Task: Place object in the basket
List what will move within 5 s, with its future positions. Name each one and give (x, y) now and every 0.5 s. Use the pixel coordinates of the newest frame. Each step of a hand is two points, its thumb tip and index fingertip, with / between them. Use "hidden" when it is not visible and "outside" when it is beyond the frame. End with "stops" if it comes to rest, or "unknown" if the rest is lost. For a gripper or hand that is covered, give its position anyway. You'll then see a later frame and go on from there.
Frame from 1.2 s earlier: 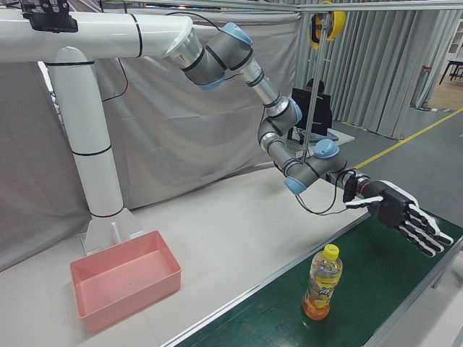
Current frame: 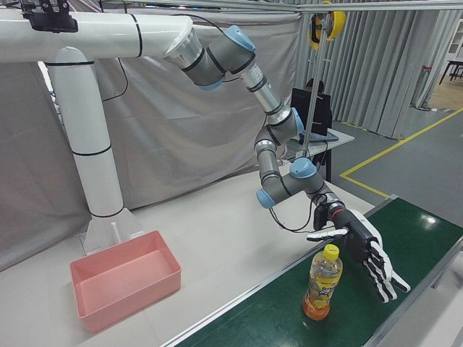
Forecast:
orange drink bottle with yellow cap: (323, 283) (322, 284) (321, 284) (294, 278) (255, 269) (215, 259) (164, 257) (139, 254) (138, 248) (140, 246) (153, 259)
five-fingered robot hand: (307, 237)/(409, 290) (296, 245)/(396, 304) (285, 253)/(383, 319) (259, 254)/(336, 311) (227, 251)/(273, 293) (195, 248)/(211, 276) (150, 242)/(148, 266) (127, 235)/(121, 258) (125, 228)/(119, 248) (124, 220)/(116, 247) (129, 206)/(109, 269)

